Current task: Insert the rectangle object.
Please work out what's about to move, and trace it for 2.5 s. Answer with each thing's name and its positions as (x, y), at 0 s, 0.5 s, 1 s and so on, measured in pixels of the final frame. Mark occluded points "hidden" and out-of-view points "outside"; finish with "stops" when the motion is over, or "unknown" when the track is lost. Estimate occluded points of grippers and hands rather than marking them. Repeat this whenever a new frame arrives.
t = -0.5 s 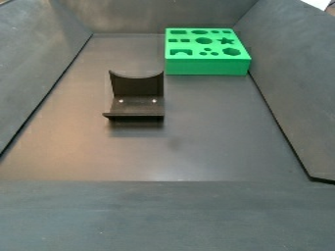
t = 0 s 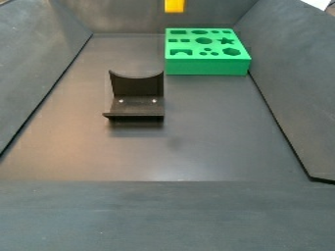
yellow rectangular peg: (174, 2) (175, 10) (177, 14) stops

